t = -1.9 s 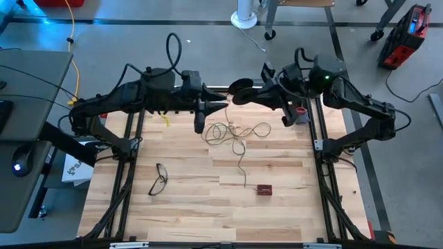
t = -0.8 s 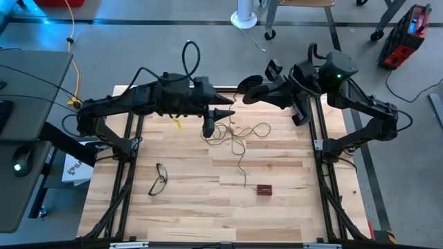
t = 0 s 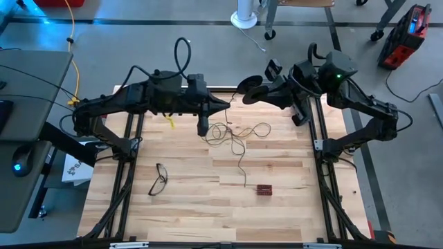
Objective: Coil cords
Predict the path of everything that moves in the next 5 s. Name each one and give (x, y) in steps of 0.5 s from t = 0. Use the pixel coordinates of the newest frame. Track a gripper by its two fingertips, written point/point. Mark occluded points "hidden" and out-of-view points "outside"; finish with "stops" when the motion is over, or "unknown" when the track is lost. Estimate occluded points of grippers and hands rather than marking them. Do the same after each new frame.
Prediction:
black cord spool: (253, 89) (242, 104) (226, 124) (219, 126) (221, 121) (223, 115) (223, 107) (226, 107) (233, 99) (238, 92) (238, 101)
robot's left gripper: (228, 104)/(228, 105) (236, 114)/(236, 114) (238, 111)/(238, 111) (229, 100)/(229, 100) (230, 99)/(230, 99) (234, 100)/(234, 100) (233, 110)/(233, 110) (228, 101)/(228, 101) (217, 99)/(217, 99) (227, 107)/(227, 107) (238, 101)/(238, 101)
robot's right gripper: (257, 97)/(257, 97) (247, 111)/(247, 111) (231, 129)/(231, 129) (225, 133)/(225, 133) (227, 131)/(227, 131) (229, 117)/(229, 117) (227, 114)/(227, 114) (233, 114)/(233, 114) (236, 106)/(236, 106) (241, 98)/(241, 98) (242, 112)/(242, 112)

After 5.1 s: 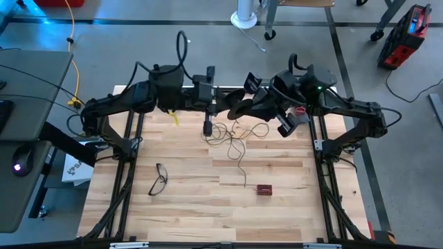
black cord spool: (237, 104) (236, 95) (239, 93) (241, 91) (243, 92) (243, 107) (242, 122) (223, 136) (220, 136) (218, 138) (220, 143)
robot's left gripper: (241, 103)/(241, 103) (235, 107)/(235, 107) (234, 103)/(234, 103) (224, 103)/(224, 103) (229, 106)/(229, 106) (244, 108)/(244, 108) (245, 99)/(245, 99) (241, 97)/(241, 97) (234, 99)/(234, 99) (231, 98)/(231, 98) (238, 108)/(238, 108)
robot's right gripper: (241, 111)/(241, 111) (240, 104)/(240, 104) (243, 111)/(243, 111) (247, 102)/(247, 102) (249, 96)/(249, 96) (252, 105)/(252, 105) (248, 132)/(248, 132) (230, 143)/(230, 143) (223, 144)/(223, 144) (224, 144)/(224, 144) (226, 147)/(226, 147)

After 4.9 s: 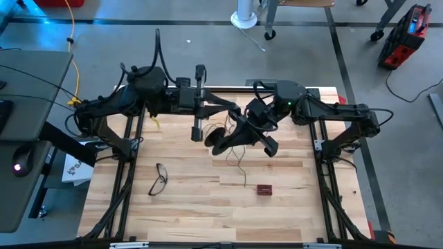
black cord spool: (219, 140) (223, 149) (229, 146) (227, 147) (222, 138) (220, 122) (221, 107) (226, 95) (236, 85) stops
robot's left gripper: (235, 105)/(235, 105) (241, 113)/(241, 113) (240, 112)/(240, 112) (238, 110)/(238, 110) (223, 108)/(223, 109) (196, 105)/(196, 106) (198, 120)/(198, 121) (203, 109)/(205, 120) (209, 117)/(213, 128) (216, 111)/(221, 122) (219, 113)/(220, 117)
robot's right gripper: (225, 145)/(225, 145) (229, 153)/(229, 153) (237, 149)/(237, 149) (236, 151)/(236, 151) (229, 145)/(229, 145) (227, 127)/(227, 127) (227, 106)/(227, 106) (232, 98)/(232, 98) (242, 90)/(242, 90) stops

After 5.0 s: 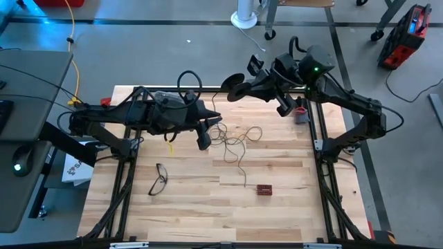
black cord spool: (236, 87) (237, 87) (240, 93) (243, 115) (238, 115) (233, 114) (230, 108) (230, 97) (238, 83) (248, 76) (249, 75)
robot's left gripper: (219, 114)/(220, 117) (220, 114)/(221, 118) (222, 119)/(222, 119) (239, 122)/(239, 122) (234, 129)/(234, 129) (213, 125)/(213, 125) (205, 126)/(205, 126) (197, 106)/(197, 106) (188, 112)/(188, 112) (204, 118)/(205, 119) (221, 111)/(223, 118)
robot's right gripper: (242, 91)/(242, 91) (242, 91)/(242, 91) (248, 94)/(248, 94) (252, 122)/(252, 122) (243, 122)/(243, 122) (242, 119)/(242, 119) (236, 101)/(236, 101) (235, 100)/(235, 100) (245, 85)/(245, 85) (255, 76)/(255, 76) (257, 76)/(257, 76)

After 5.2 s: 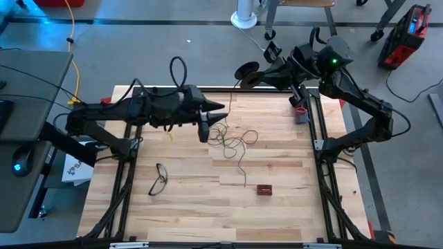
black cord spool: (249, 75) (249, 75) (249, 76) (251, 86) (242, 97) (234, 112) (225, 128) (218, 140) (215, 135) (220, 124) (227, 112)
robot's left gripper: (223, 106)/(226, 113) (232, 110)/(234, 117) (231, 111)/(232, 115) (233, 117)/(233, 117) (241, 135)/(240, 135) (242, 132)/(242, 132) (239, 119)/(239, 119) (236, 116)/(236, 116) (235, 121)/(235, 121) (234, 114)/(234, 114) (233, 111)/(233, 111)
robot's right gripper: (257, 76)/(257, 76) (257, 77)/(257, 77) (257, 78)/(257, 78) (259, 88)/(259, 88) (250, 98)/(250, 98) (241, 113)/(241, 113) (232, 136)/(232, 136) (223, 139)/(223, 139) (223, 133)/(223, 133) (226, 130)/(226, 130) (236, 113)/(236, 113)

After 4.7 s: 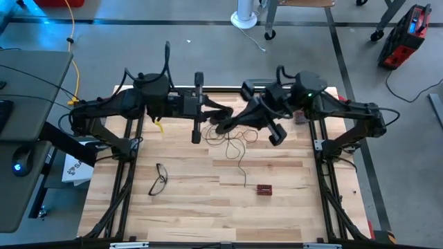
black cord spool: (224, 120) (229, 108) (237, 100) (238, 93) (242, 87) (240, 100) (233, 125) (228, 136) (229, 134) (234, 130) (238, 127)
thin tangled cord: (231, 138) (231, 132) (230, 129) (228, 129) (231, 134) (233, 139) stops
robot's left gripper: (231, 110)/(231, 110) (235, 114)/(235, 114) (227, 99)/(227, 99) (220, 101)/(220, 101) (233, 119)/(233, 119) (248, 121)/(248, 121) (250, 121)/(250, 121) (249, 121)/(249, 122) (244, 118)/(244, 122) (243, 117)/(242, 124) (238, 114)/(237, 120)
robot's right gripper: (232, 123)/(232, 123) (236, 108)/(236, 108) (245, 106)/(245, 106) (244, 100)/(244, 100) (247, 93)/(247, 93) (251, 104)/(251, 104) (242, 130)/(242, 130) (234, 140)/(234, 140) (235, 137)/(235, 137) (240, 130)/(240, 130) (248, 128)/(248, 128)

